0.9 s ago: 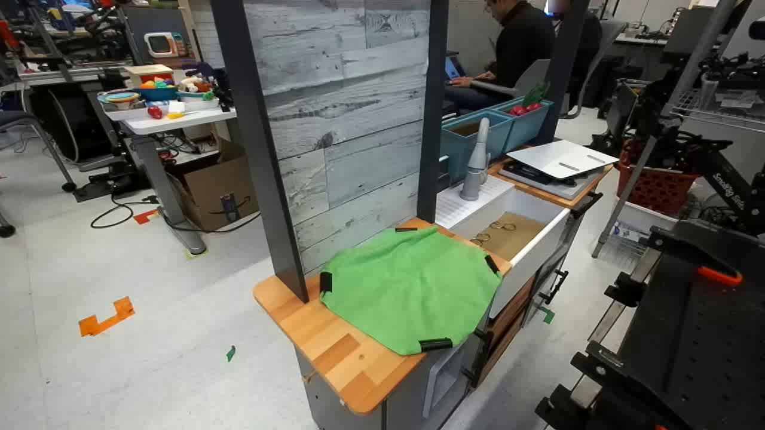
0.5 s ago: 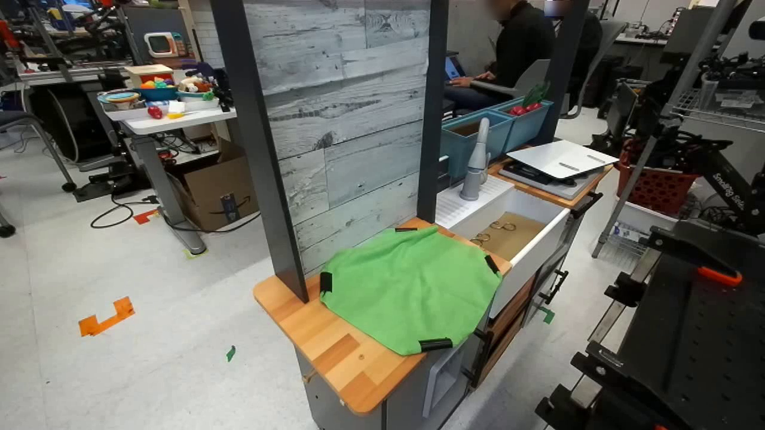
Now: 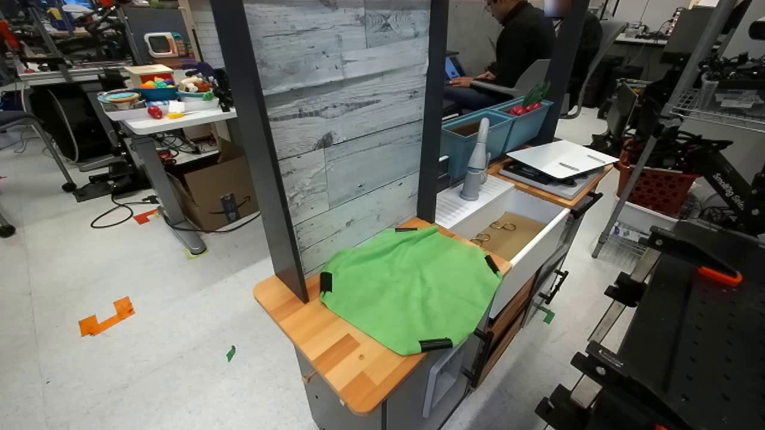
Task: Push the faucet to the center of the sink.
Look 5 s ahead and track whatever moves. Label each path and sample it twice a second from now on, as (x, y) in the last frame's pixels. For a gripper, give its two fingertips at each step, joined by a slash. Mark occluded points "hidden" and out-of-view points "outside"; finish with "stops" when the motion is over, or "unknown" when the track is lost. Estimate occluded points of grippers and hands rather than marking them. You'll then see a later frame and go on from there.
black robot gripper: outside outside outside (507, 30)/(558, 39) (502, 51)/(552, 60) (492, 90)/(541, 98) (483, 130)/(530, 136) (478, 138)/(513, 143) (473, 141)/(496, 146) (480, 143)/(493, 145) (491, 143)/(506, 140)

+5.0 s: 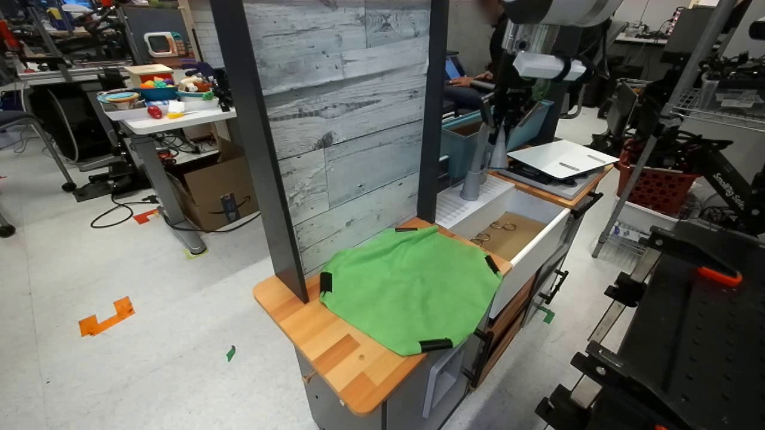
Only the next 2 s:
black robot gripper: (491, 143)/(506, 140) (498, 143)/(511, 137) (505, 141)/(517, 134) (513, 131)/(532, 123) (513, 116)/(538, 106)

